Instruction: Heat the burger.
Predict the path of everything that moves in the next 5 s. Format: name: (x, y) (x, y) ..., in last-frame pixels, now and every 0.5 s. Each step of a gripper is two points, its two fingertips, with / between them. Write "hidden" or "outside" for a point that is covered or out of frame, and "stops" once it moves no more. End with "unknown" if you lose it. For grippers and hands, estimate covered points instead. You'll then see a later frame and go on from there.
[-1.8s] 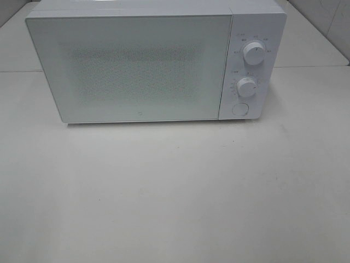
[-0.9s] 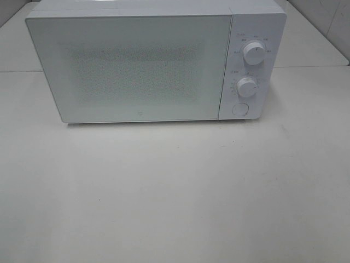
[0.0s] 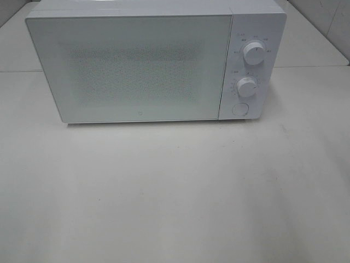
white microwave door: (137, 70) (137, 70) (137, 70) (137, 70) (137, 70) (137, 70) (137, 70) (137, 70) (137, 70) (137, 70) (132, 81)
right gripper: outside outside (321, 87)/(321, 90) (296, 107)/(296, 110) (265, 117)/(265, 121) (242, 115)/(243, 119) (235, 109)/(235, 113) (234, 107)/(234, 111) stops

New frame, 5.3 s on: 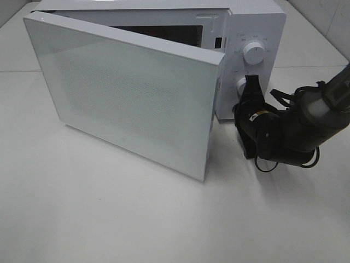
white microwave door: (127, 92) (96, 115) (86, 122) stops
right gripper: (236, 106)/(236, 110) (236, 106)/(236, 110) (236, 105)/(236, 109) (234, 107)/(235, 111) (232, 115)/(236, 120) (236, 125)/(248, 133) (239, 134)/(260, 146) (244, 137)/(270, 152) (251, 126)/(276, 143) (258, 114)/(282, 135) (258, 104)/(278, 129)

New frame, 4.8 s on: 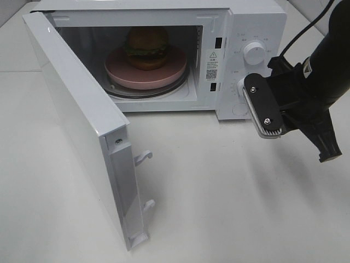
burger with lettuce: (147, 48) (147, 48) (147, 48) (147, 48) (147, 48) (147, 48) (147, 48) (147, 48) (148, 48) (155, 50) (165, 53)
right gripper: (262, 107)/(285, 129) (250, 99)/(262, 129) (245, 101)/(256, 133) (233, 93)/(241, 124) (201, 79)/(207, 109) (173, 79)/(179, 107) (161, 79)/(166, 107) (152, 76)/(155, 102) (146, 73)/(149, 95) (148, 77)/(150, 90) (150, 80)/(151, 85)

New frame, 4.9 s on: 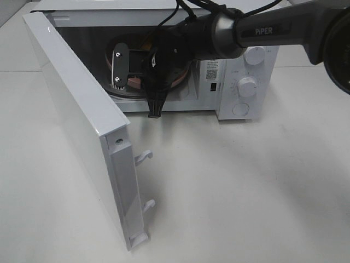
pink plate: (148, 62) (152, 61) (150, 66) (149, 73) (152, 84) (154, 95) (178, 104) (204, 115) (245, 131) (302, 140) (341, 147)
burger with lettuce: (161, 51) (173, 57) (171, 60) (171, 64) (175, 71) (179, 77) (203, 89) (233, 100) (277, 118) (328, 132) (349, 145)
right gripper: (149, 80)/(150, 85) (153, 81)/(153, 86) (155, 85)/(156, 89) (161, 92)/(161, 96) (172, 102)/(173, 107) (183, 113)/(184, 117) (211, 125)/(212, 129) (248, 140)/(249, 145) (300, 162)/(302, 167) outside outside

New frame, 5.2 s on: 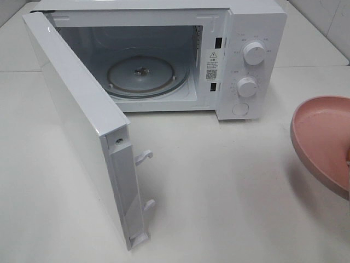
right gripper: outside outside (349, 173)/(349, 178) (349, 166)/(349, 175) (349, 167)/(349, 186) (349, 165)/(348, 193) (347, 157)/(334, 186) (334, 160)/(311, 184) outside outside outside

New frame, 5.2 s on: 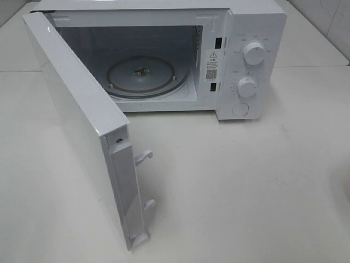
white microwave door: (86, 122) (86, 122) (86, 122) (86, 122) (86, 122) (86, 122) (86, 122) (86, 122) (86, 122) (91, 119) (136, 75)
left gripper: outside outside outside outside outside outside outside outside outside (45, 68)/(46, 72) (93, 71)/(95, 76)

